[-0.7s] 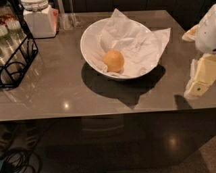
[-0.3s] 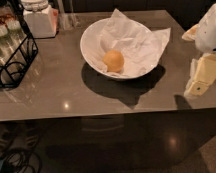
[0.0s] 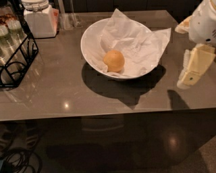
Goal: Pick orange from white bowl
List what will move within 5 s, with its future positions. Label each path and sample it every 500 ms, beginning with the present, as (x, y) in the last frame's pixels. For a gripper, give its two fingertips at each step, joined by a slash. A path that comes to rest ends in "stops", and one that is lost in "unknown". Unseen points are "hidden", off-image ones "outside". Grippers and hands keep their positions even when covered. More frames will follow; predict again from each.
robot gripper: (182, 87)/(176, 30) (163, 68)/(156, 17) (153, 61)/(146, 14) (143, 62)/(136, 18) (137, 63)/(130, 22) (135, 63)/(128, 24) (131, 66)/(124, 29) (127, 69)/(120, 35) (123, 72)/(116, 42) (122, 75)/(114, 48) (118, 74)/(113, 52)

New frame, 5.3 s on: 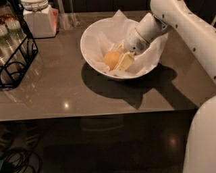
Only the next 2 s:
orange: (113, 62) (113, 61) (121, 57) (134, 51) (146, 46)
robot gripper: (115, 72)/(112, 54) (115, 71)/(112, 53) (122, 68)/(119, 49) (133, 65)/(130, 44) (143, 61)/(142, 39)

